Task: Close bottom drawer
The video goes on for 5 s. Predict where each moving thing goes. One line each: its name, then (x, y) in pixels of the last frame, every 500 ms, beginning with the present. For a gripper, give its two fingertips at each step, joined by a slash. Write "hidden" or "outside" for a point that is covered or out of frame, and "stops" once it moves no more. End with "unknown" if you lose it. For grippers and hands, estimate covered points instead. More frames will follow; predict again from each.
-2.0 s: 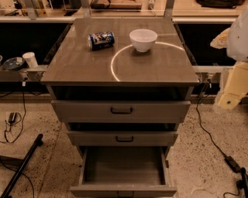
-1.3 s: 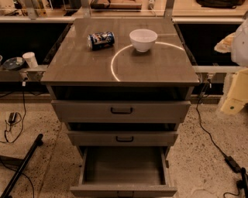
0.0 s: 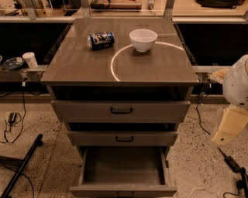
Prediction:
robot gripper with yellow fingers: (210, 77)/(212, 145) (207, 87)/(208, 155) (205, 96)/(205, 163) (203, 103)/(202, 170) (200, 110)/(198, 176) (197, 116)/(195, 181) (195, 123)/(191, 186) (195, 124)/(191, 188) (195, 128)/(190, 193) (191, 135)/(187, 196) (187, 143)/(184, 196)

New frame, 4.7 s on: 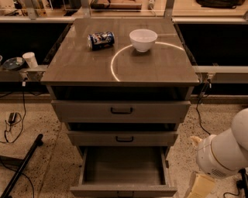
robot gripper with yellow fingers: (190, 138)/(186, 196) (185, 146)/(183, 196) (182, 147)/(180, 196) (182, 153)/(179, 196) (180, 160)/(177, 196) (178, 167)/(176, 196) (176, 170)/(174, 196) (172, 172)/(171, 196) (169, 176)/(167, 196) (165, 178)/(164, 196) (162, 180)/(161, 196)

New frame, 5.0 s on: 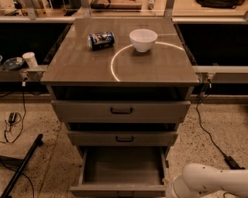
robot gripper with yellow fingers: (162, 180)/(161, 196) (161, 182)/(160, 196) (160, 183)/(159, 196) (159, 185)/(158, 196) (159, 187)/(158, 196) (158, 187)/(157, 196) (157, 186)/(156, 196) (156, 185)/(155, 196) (154, 180)/(154, 196) (152, 176)/(153, 196) (151, 172)/(152, 196)

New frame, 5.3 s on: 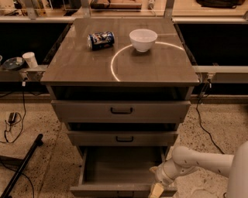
robot gripper with yellow fingers: (150, 169)/(150, 196) (150, 170)/(151, 196) (149, 170)/(152, 196) (148, 171)/(153, 196) (146, 174)/(154, 196) (145, 175)/(154, 196) (144, 177)/(154, 196) (144, 179)/(153, 196) (144, 180)/(153, 196) stops

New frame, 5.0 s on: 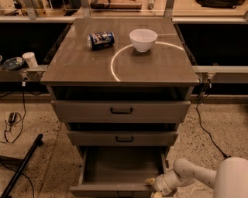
grey drawer with black handle: (124, 172) (124, 172) (124, 172) (124, 172) (124, 172) (124, 175) (124, 178) stops
robot gripper with yellow fingers: (145, 181)/(153, 196) (145, 181)/(152, 196) (144, 181)/(149, 196) (141, 183)/(144, 196) (139, 185)/(139, 196) (139, 189)/(140, 196) (140, 192)/(140, 195) (140, 192)/(140, 195) (139, 191)/(140, 195) (140, 187)/(142, 196) (144, 177)/(149, 196)

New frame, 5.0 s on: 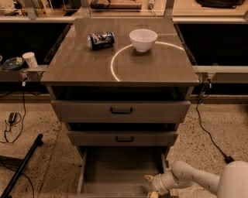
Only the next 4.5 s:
robot gripper with yellow fingers: (144, 177)/(149, 196) (146, 180)/(151, 196) (148, 181)/(151, 196) (148, 180)/(151, 196) (149, 181)/(151, 196) (148, 182)/(151, 196) (146, 186)/(148, 196) (144, 192)/(144, 196) (143, 194)/(143, 196) (142, 194)/(143, 196)

